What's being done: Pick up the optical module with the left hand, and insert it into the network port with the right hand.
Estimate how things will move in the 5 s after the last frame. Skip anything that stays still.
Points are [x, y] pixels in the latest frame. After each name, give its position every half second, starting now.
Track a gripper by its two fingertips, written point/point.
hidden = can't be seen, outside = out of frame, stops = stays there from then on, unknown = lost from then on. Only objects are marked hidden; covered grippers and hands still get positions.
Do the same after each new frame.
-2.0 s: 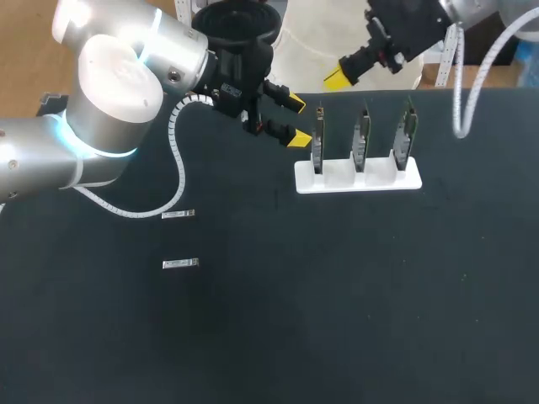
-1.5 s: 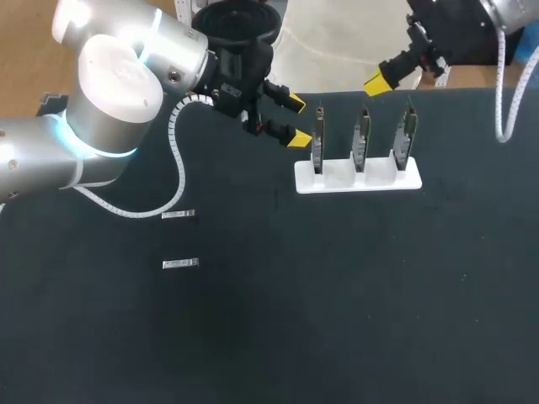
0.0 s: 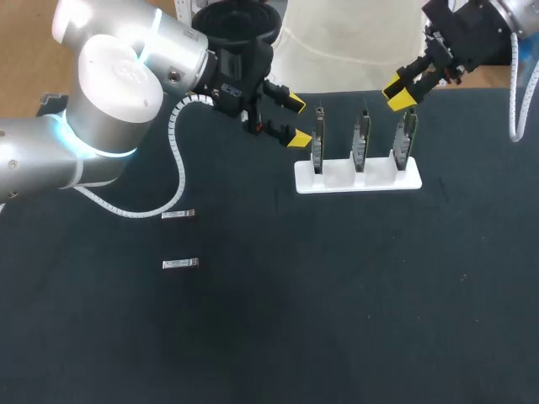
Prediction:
robot's left gripper: [302, 109]/[307, 140] [297, 104]/[302, 135] [250, 117]/[254, 154] [189, 154]/[199, 190] [178, 183]/[182, 219] [176, 193]/[178, 230] [171, 198]/[174, 236] [168, 201]/[172, 238] [169, 203]/[173, 239] [167, 208]/[172, 244] [169, 219]/[171, 232]

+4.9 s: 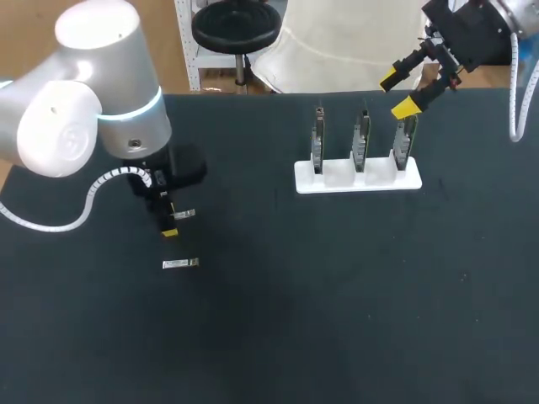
small silver optical module: [179, 215] [190, 199] [206, 143] [240, 85] [278, 54] [313, 46] [342, 49] [361, 57] [374, 64] [371, 71] [370, 76]
robot's left gripper: [169, 217]/[171, 235] [178, 214]/[179, 219] [192, 154]/[195, 159] [233, 90]/[236, 95] [273, 61]/[275, 66] [309, 58]/[310, 63] [341, 63]/[343, 68] [361, 69]/[362, 73] [371, 76]/[372, 80] [368, 84]/[369, 88] [367, 89]/[368, 93]

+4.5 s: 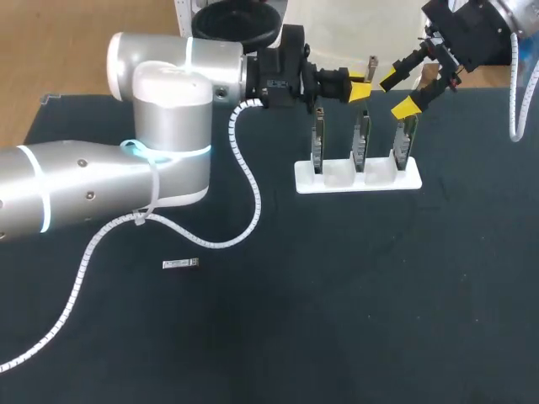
robot's left gripper: [368, 84]/[369, 88] [367, 89]/[368, 93] [374, 92]/[375, 96] [374, 91]/[375, 95] [374, 91]/[375, 95] [374, 91]/[376, 95] [374, 91]/[376, 95] [374, 91]/[376, 95] [374, 90]/[374, 94] [372, 82]/[377, 100] [365, 74]/[373, 104]
robot's right gripper: [394, 113]/[382, 88] [394, 113]/[382, 88] [394, 113]/[382, 88] [397, 102]/[386, 75] [396, 88]/[383, 59] [391, 86]/[377, 56] [384, 86]/[371, 56] [380, 84]/[369, 59] [375, 74]/[373, 70] stops

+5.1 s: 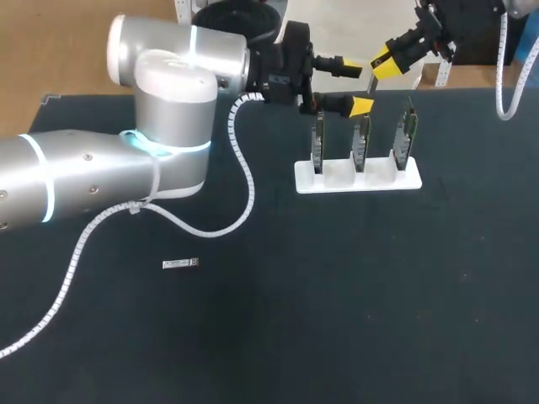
small silver optical module: [375, 79] [375, 80] [375, 80] [376, 81] [376, 81] [376, 81] [373, 83] [370, 84] [368, 86] stops
robot's left gripper: [361, 73]/[370, 104] [346, 80]/[358, 112] [340, 88]/[351, 121] [344, 92]/[353, 125] [342, 95]/[350, 126] [343, 97]/[351, 128] stops
robot's right gripper: [375, 73]/[373, 68] [375, 73]/[373, 68] [376, 73]/[373, 68] [376, 73]/[374, 69] [377, 73]/[375, 69] [376, 73]/[374, 68] [374, 76]/[372, 71] [368, 78]/[366, 73] stops

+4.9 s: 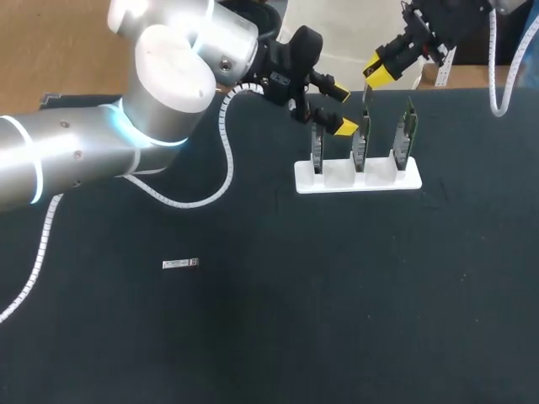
small silver optical module: [369, 88] [369, 88] [369, 89] [367, 94] [366, 98] [368, 98] stops
robot's right gripper: [368, 81]/[365, 76] [368, 81]/[365, 76] [368, 82]/[366, 77] [367, 87]/[365, 83] [365, 91]/[363, 86] stops

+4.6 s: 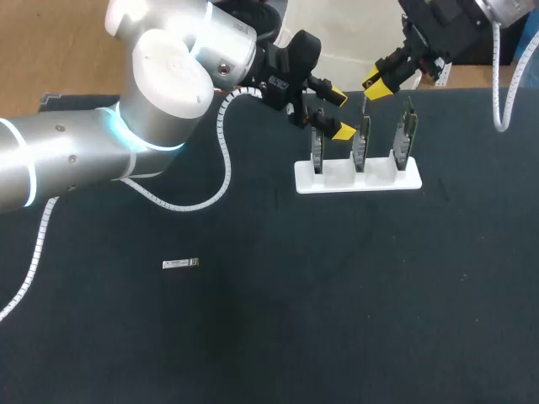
small silver optical module: [366, 102] [367, 102] [367, 102] [367, 103] [367, 103] [366, 103] [366, 103] [366, 103] [366, 106] [366, 110] [366, 114]
robot's right gripper: [367, 94]/[365, 89] [368, 94]/[366, 89] [366, 94]/[364, 89] [367, 95]/[365, 90] [367, 98]/[364, 91] [376, 106]/[365, 78] [386, 100]/[372, 72] [374, 82]/[371, 75] [364, 80]/[364, 80] [362, 85]/[361, 85] [362, 94]/[361, 93]

